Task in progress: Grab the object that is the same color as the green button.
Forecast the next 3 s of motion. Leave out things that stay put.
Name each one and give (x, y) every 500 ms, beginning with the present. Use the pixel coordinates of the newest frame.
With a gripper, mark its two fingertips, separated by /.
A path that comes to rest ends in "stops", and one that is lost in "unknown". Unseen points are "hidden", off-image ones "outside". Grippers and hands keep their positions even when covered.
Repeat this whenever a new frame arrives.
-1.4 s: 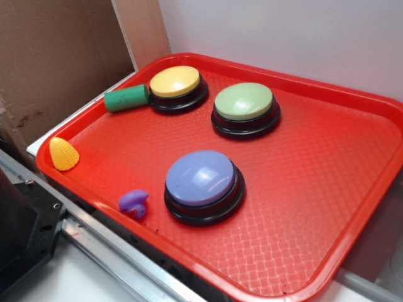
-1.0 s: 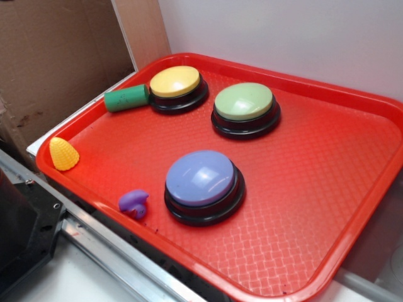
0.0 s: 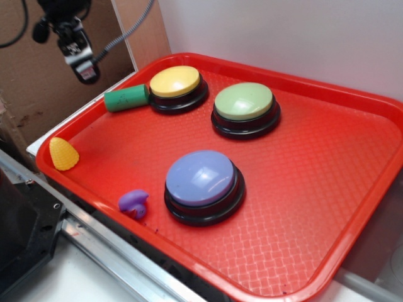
green cylinder: (127, 98) (127, 98) (127, 98) (126, 101) (112, 90) (89, 50) (94, 19)
robot's right gripper: (86, 53)/(95, 73) (112, 79)/(119, 99) (129, 86)/(134, 108) (136, 93)/(136, 111) (126, 88)/(128, 105) (97, 48)/(116, 55) (100, 1)/outside

